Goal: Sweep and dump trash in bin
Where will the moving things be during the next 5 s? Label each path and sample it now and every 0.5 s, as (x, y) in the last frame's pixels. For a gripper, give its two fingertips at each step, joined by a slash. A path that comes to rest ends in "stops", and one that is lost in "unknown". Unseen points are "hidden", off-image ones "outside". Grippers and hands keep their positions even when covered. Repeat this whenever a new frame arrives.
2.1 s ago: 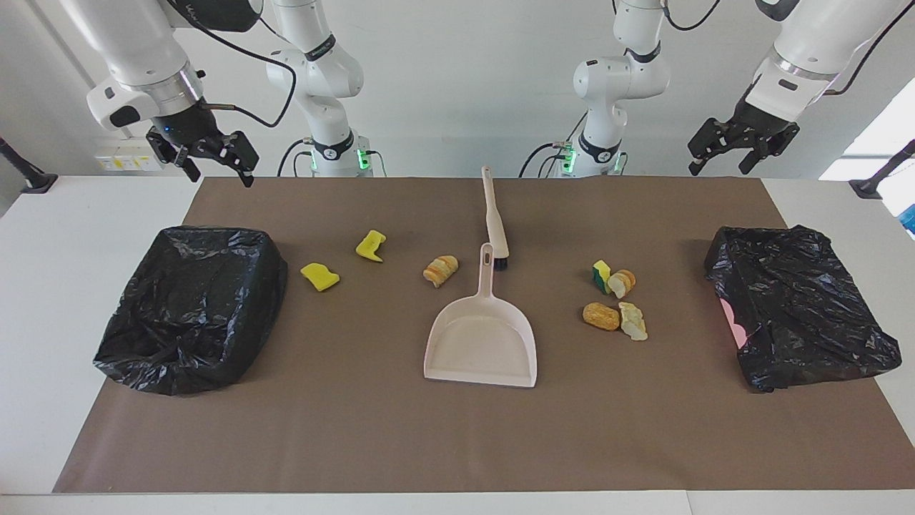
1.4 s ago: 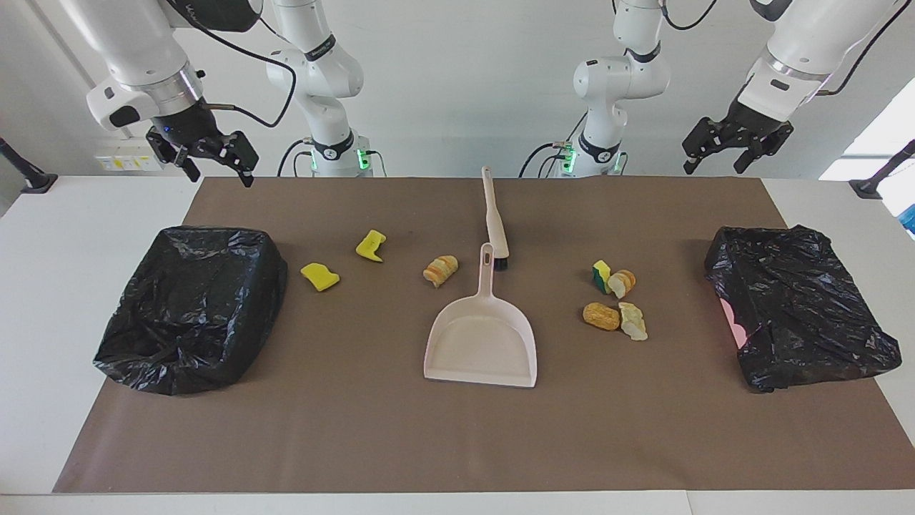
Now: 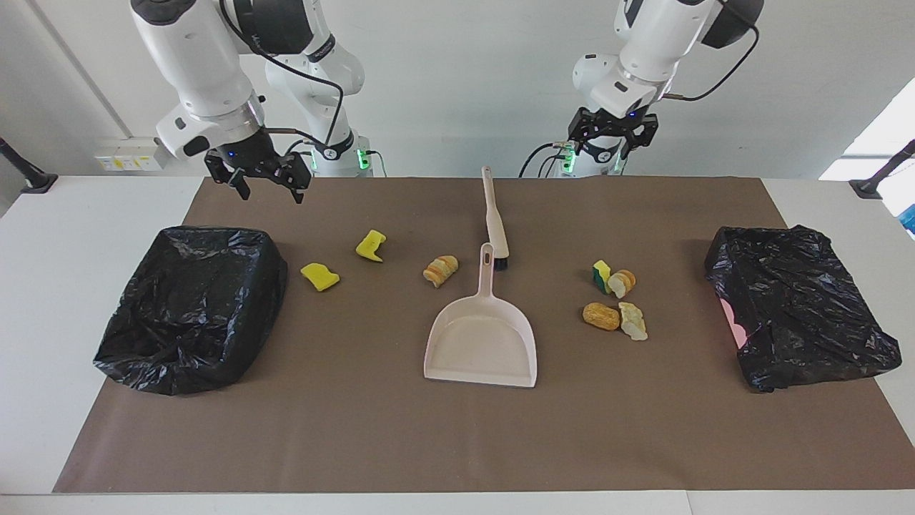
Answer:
beige dustpan: (482, 335) (482, 335) (482, 335) (482, 335) (482, 335) (482, 335) (478, 334) (465, 331) (466, 327) (463, 316) (468, 292)
beige hand brush: (495, 223) (495, 223) (495, 223) (495, 223) (495, 223) (495, 223) (495, 222) (496, 218) (535, 199) (581, 202) (642, 231)
robot's left gripper: (543, 161)/(585, 164) (498, 170)/(536, 174) (468, 185)/(501, 188) (471, 190)/(504, 192) (475, 192)/(502, 193) (483, 194)/(493, 194) (484, 193)/(493, 194) (496, 180)/(505, 181) (533, 162)/(543, 164) (574, 163)/(584, 163) (635, 201)/(645, 199)
robot's right gripper: (271, 211)/(319, 215) (328, 241)/(373, 247) (392, 273)/(434, 279) (456, 278)/(496, 285) (466, 278)/(501, 284) (463, 276)/(492, 282) (464, 277)/(487, 281) (460, 277)/(474, 277) (439, 278)/(452, 274) (417, 274)/(427, 265) (408, 271)/(414, 260)

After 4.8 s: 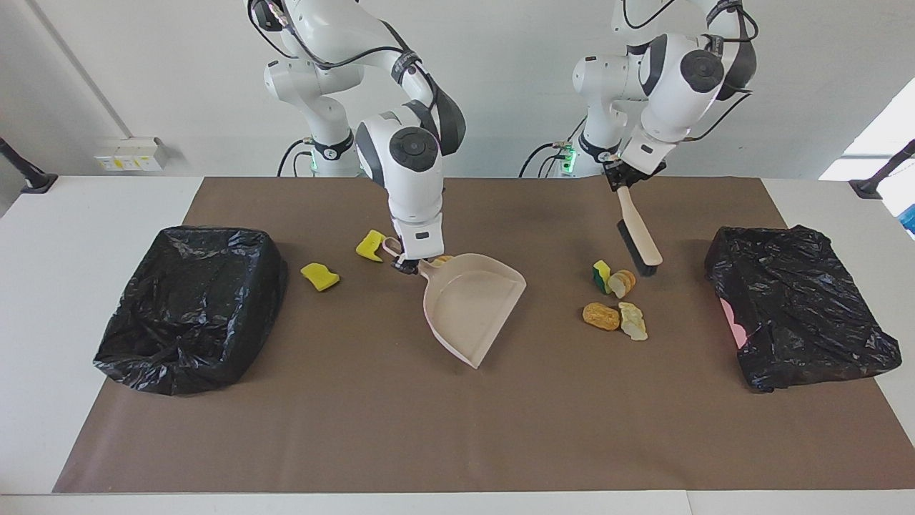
beige dustpan: (466, 298) (471, 282) (473, 280) (475, 280) (479, 280) (479, 280) (479, 280) (479, 280) (479, 280) (477, 280) (469, 287)
beige hand brush: (633, 226) (661, 241) (640, 255) (612, 268) (552, 255) (510, 241) (531, 235) (571, 287) (543, 285) (516, 275) (535, 261)
yellow-green sponge piece: (602, 276) (602, 276) (592, 276) (576, 275) (517, 263) (479, 259) (476, 259) (476, 259) (476, 259) (474, 259) (468, 262)
cut croissant piece: (622, 283) (622, 283) (612, 283) (596, 282) (536, 271) (497, 264) (493, 262) (493, 260) (493, 260) (491, 260) (488, 267)
golden bread roll: (600, 316) (600, 316) (595, 316) (585, 315) (530, 310) (516, 312) (515, 313) (512, 312) (506, 310) (488, 303) (469, 309)
pale bread chunk: (632, 320) (632, 320) (626, 322) (614, 322) (553, 308) (524, 290) (535, 300) (535, 300) (511, 293) (489, 286) (476, 293)
robot's left gripper: (620, 193)/(630, 191) (640, 210)/(650, 207) (627, 230)/(637, 228) (596, 236)/(606, 234) (537, 221)/(547, 221) (501, 205)/(510, 207) (523, 199)/(533, 200) (569, 249)/(579, 251) (543, 251)/(553, 253) (508, 231)/(518, 234) (529, 221)/(540, 223)
robot's right gripper: (412, 272)/(420, 261) (424, 263)/(427, 252) (426, 268)/(428, 257) (428, 274)/(428, 263) (432, 276)/(432, 265) (432, 276)/(432, 265) (432, 276)/(432, 265) (431, 275)/(431, 264) (430, 275)/(431, 264) (429, 275)/(429, 264) (420, 280)/(421, 268)

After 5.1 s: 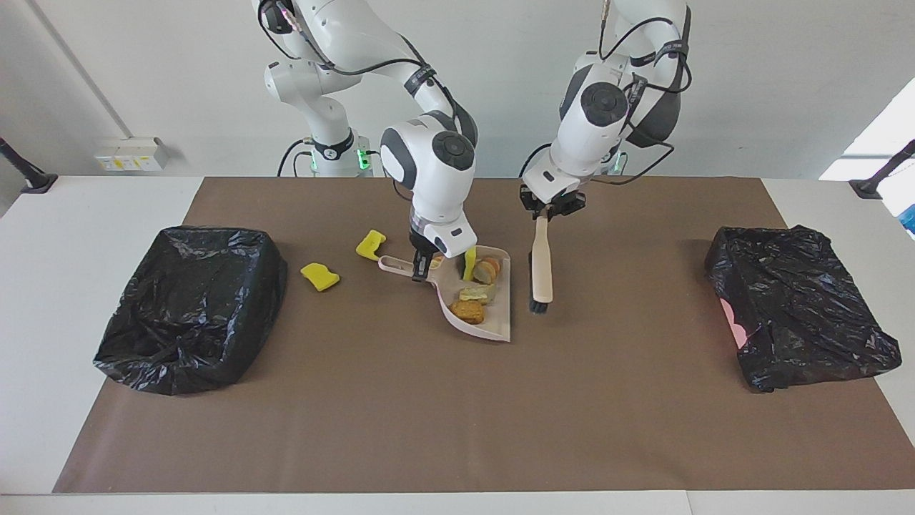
beige dustpan: (467, 289) (436, 280) (373, 269) (301, 257) (216, 248) (169, 248) (157, 248) (155, 250) (141, 248) (116, 241) (99, 236)
beige hand brush: (540, 259) (557, 223) (540, 222) (501, 218) (491, 225) stops
yellow-green sponge piece: (467, 263) (437, 251) (376, 238) (309, 223) (232, 217) (188, 218) (177, 220) (174, 223) (168, 223) (156, 221) (152, 230)
cut croissant piece: (488, 269) (457, 261) (399, 248) (335, 235) (258, 229) (214, 231) (201, 233) (197, 235) (203, 245) (212, 256) (212, 256)
golden bread roll: (467, 310) (432, 304) (365, 297) (288, 286) (206, 276) (177, 276) (197, 278) (228, 290) stops
pale bread chunk: (475, 295) (444, 286) (383, 277) (310, 264) (231, 256) (190, 256) (184, 257) (194, 260) (191, 273) (180, 291) (168, 295)
robot's left gripper: (535, 217)/(546, 218) (543, 179)/(554, 178) (524, 186)/(535, 186) (488, 185)/(497, 184) (478, 194)/(488, 193) (474, 195)/(483, 195) (472, 198)/(482, 197) (470, 198)/(485, 196) (486, 208)/(520, 202) (560, 212)/(597, 206) (623, 215)/(662, 210)
robot's right gripper: (417, 280)/(419, 269) (380, 271)/(384, 259) (308, 262)/(312, 248) (232, 243)/(239, 230) (145, 227)/(153, 214) (73, 228)/(83, 215) (71, 225)/(78, 212) (80, 232)/(86, 219) (54, 224)/(60, 211) (42, 213)/(49, 200) (20, 205)/(26, 191)

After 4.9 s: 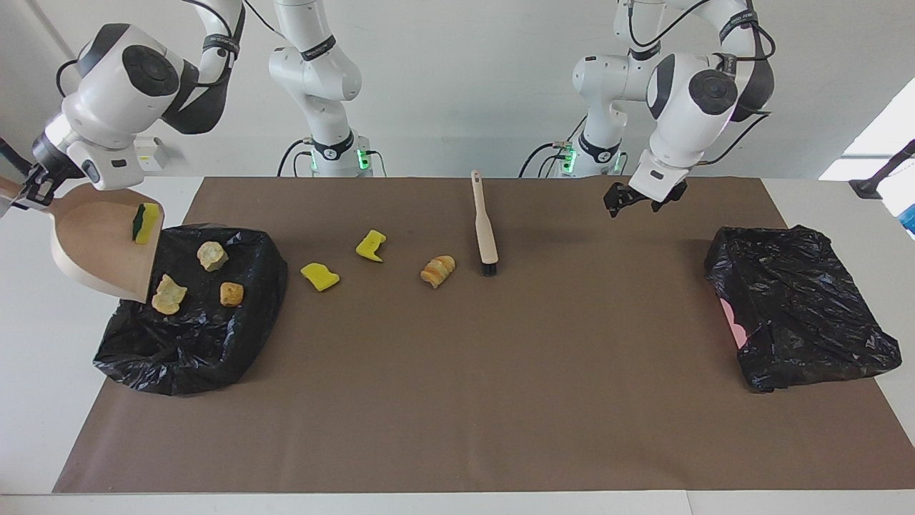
beige dustpan: (100, 237) (93, 228) (109, 227) (174, 240) (240, 256) (293, 276) (359, 301) (413, 330) (457, 353) (475, 356) (475, 356)
yellow-green sponge piece: (144, 223) (188, 266) (220, 280) (220, 280) hidden (220, 280) stops
robot's left gripper: (614, 215)/(653, 209) (684, 213)/(725, 209) (706, 192)/(754, 190) (701, 168)/(754, 167) (696, 171)/(747, 169) stops
robot's right gripper: (20, 205)/(27, 191) (14, 193)/(20, 180) (25, 190)/(33, 177) (100, 213)/(110, 201) (176, 222)/(188, 213) (252, 224)/(267, 218) (336, 241)/(351, 238) (397, 269)/(412, 268) (450, 295)/(464, 295) (458, 300)/(490, 299) (446, 268)/(486, 267)

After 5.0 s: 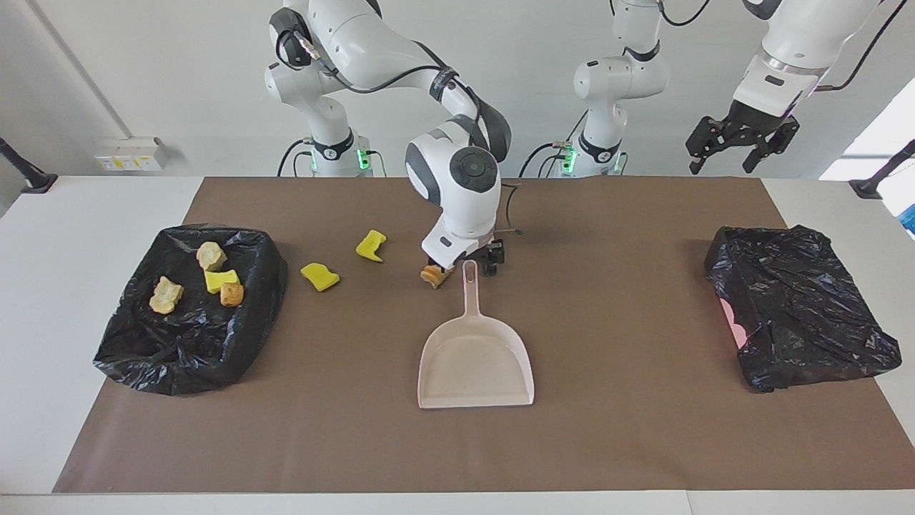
beige dustpan: (475, 356) (475, 356) (475, 356) (475, 356) (475, 356) (475, 356) (475, 356) (475, 356) (464, 357) (510, 328) (523, 283)
beige hand brush: (485, 229) (485, 229) (485, 229) (480, 228) (465, 222) (420, 220) (366, 228) (324, 233) (308, 229) (359, 226) (372, 218)
yellow sponge piece: (320, 276) (320, 276) (320, 276) (320, 276) (320, 276) (320, 276) (321, 276) (323, 277) (307, 270) (372, 269) (386, 267)
robot's left gripper: (696, 171)/(746, 169) (680, 205)/(728, 205) (589, 239)/(637, 241) (499, 267)/(543, 273) (471, 285)/(513, 293) (450, 288)/(489, 297) (454, 292)/(484, 298) (459, 293)/(480, 298) (477, 296)/(491, 301) (546, 272)/(558, 281) (581, 245)/(588, 257)
robot's right gripper: (445, 269)/(485, 268) (459, 225)/(495, 224) (459, 198)/(493, 197) (466, 195)/(486, 194) (474, 193)/(483, 193) (425, 178)/(435, 180) (377, 186)/(386, 190) (340, 192)/(350, 196) (323, 191)/(333, 194) (361, 187)/(371, 188) (375, 178)/(385, 179)

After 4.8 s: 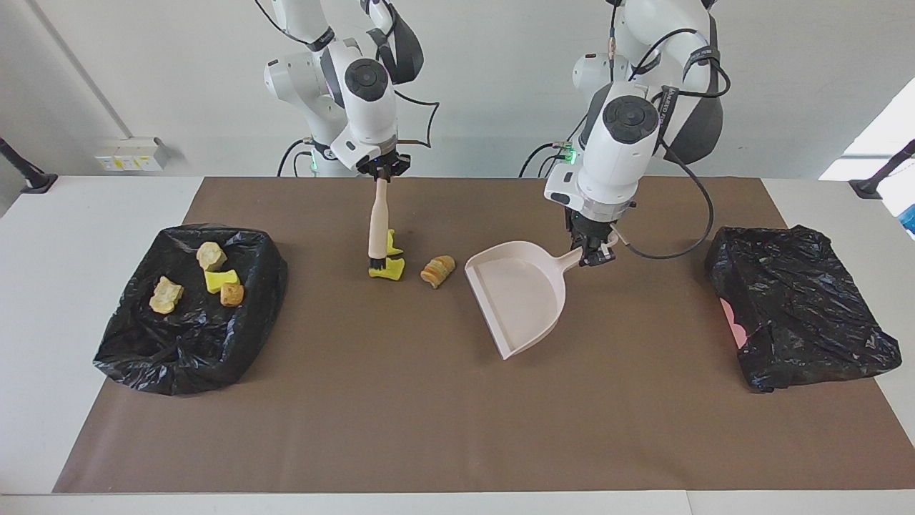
beige dustpan: (523, 290) (523, 268) (519, 262) stops
beige hand brush: (379, 220) (359, 214) (361, 220) (375, 229) (421, 240) (477, 249) (472, 241) (428, 230) (412, 239) (459, 239) (475, 236)
yellow sponge piece: (386, 267) (386, 267) (386, 267) (395, 269) (443, 264) (486, 252) (449, 260) (445, 262) (445, 262) (478, 269) (496, 272)
curved yellow sponge piece: (387, 243) (386, 243) (386, 243) (395, 246) (439, 246) (489, 238) stops
striped croissant piece: (437, 270) (437, 270) (437, 270) (438, 270) (464, 267) (504, 257) (506, 254) (506, 253) (506, 253) (507, 253) (516, 253)
robot's left gripper: (575, 252)/(583, 264) (574, 238)/(579, 249) (566, 231)/(569, 242) stops
robot's right gripper: (378, 179)/(388, 180) (367, 171)/(377, 174) (367, 180)/(376, 183) (384, 190)/(394, 192) (415, 203)/(425, 204) (475, 213)/(485, 212) (471, 204)/(481, 204) (429, 188)/(439, 189) (411, 202)/(421, 203) (461, 204)/(470, 204) (472, 202)/(481, 201)

